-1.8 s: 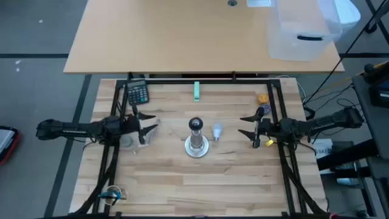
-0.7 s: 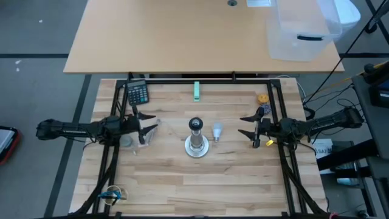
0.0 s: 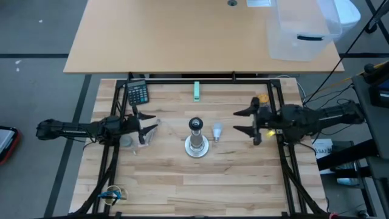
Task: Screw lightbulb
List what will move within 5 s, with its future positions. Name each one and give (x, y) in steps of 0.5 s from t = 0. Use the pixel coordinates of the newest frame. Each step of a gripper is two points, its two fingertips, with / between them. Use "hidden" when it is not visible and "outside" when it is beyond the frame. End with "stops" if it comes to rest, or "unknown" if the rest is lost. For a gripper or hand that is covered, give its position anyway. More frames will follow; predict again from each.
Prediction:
robot's right gripper: (232, 127)/(232, 115) (215, 128)/(218, 118) (210, 131)/(216, 124) (213, 127)/(220, 124) (210, 125)/(219, 121) (213, 126)/(224, 124) (214, 130)/(225, 128) (214, 129)/(225, 127) (215, 129)/(223, 128) (213, 128)/(222, 126) (211, 121)/(219, 118)

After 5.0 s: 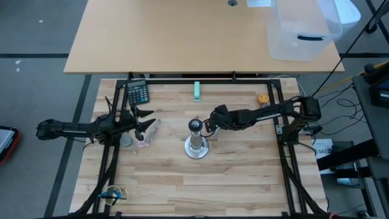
white lightbulb: (218, 127) (221, 108) (226, 96) (220, 92) (205, 107) (196, 115) stops
robot's left gripper: (155, 112)/(157, 120) (155, 112)/(157, 120) (155, 112)/(157, 120) (155, 112)/(157, 120) (155, 112)/(157, 120) (155, 112)/(157, 120) (155, 112)/(157, 120) (155, 112)/(157, 120) (156, 116)/(157, 124) (160, 123)/(160, 132) (176, 130)/(176, 139)
robot's right gripper: (211, 121)/(219, 118) (215, 106)/(223, 102) (219, 94)/(226, 87) (211, 95)/(218, 85) (193, 109)/(199, 95) (189, 121)/(194, 106) (189, 122)/(193, 107) stops

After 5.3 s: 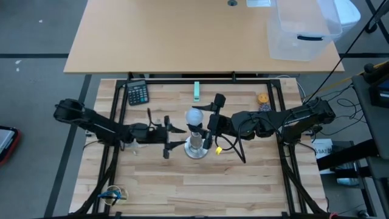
robot's left gripper: (187, 132)/(187, 142) (200, 132)/(200, 141) stops

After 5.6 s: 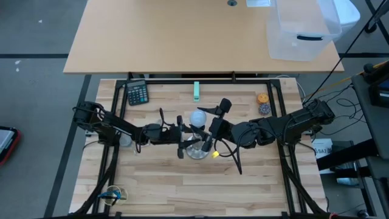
robot's right gripper: (190, 128)/(196, 114) (191, 126)/(198, 112) (191, 125)/(199, 112) (189, 127)/(197, 115) (192, 127)/(201, 115) (193, 127)/(202, 115) (193, 126)/(202, 114) (193, 126)/(202, 114) (194, 125)/(204, 112) (194, 129)/(205, 112) (198, 136)/(208, 119)

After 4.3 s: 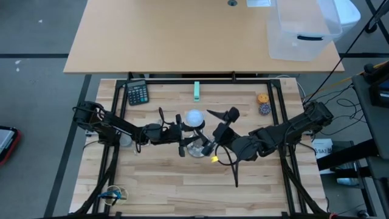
robot's left gripper: (200, 128)/(201, 136) (200, 130)/(200, 138) (199, 132)/(200, 140) (199, 128)/(200, 136) (199, 126)/(200, 135) (199, 127)/(200, 138) (191, 126)/(193, 138) (173, 119)/(175, 133) (173, 125)/(173, 126) (181, 124)/(181, 124) (183, 120)/(183, 120)
robot's right gripper: (195, 126)/(207, 110) (195, 134)/(206, 116) (198, 136)/(209, 119) (199, 136)/(209, 118) (200, 132)/(210, 114) (202, 132)/(212, 113) (205, 134)/(215, 114) (204, 134)/(212, 117) (207, 124)/(208, 123) (206, 117)/(206, 117) (206, 114)/(206, 113)

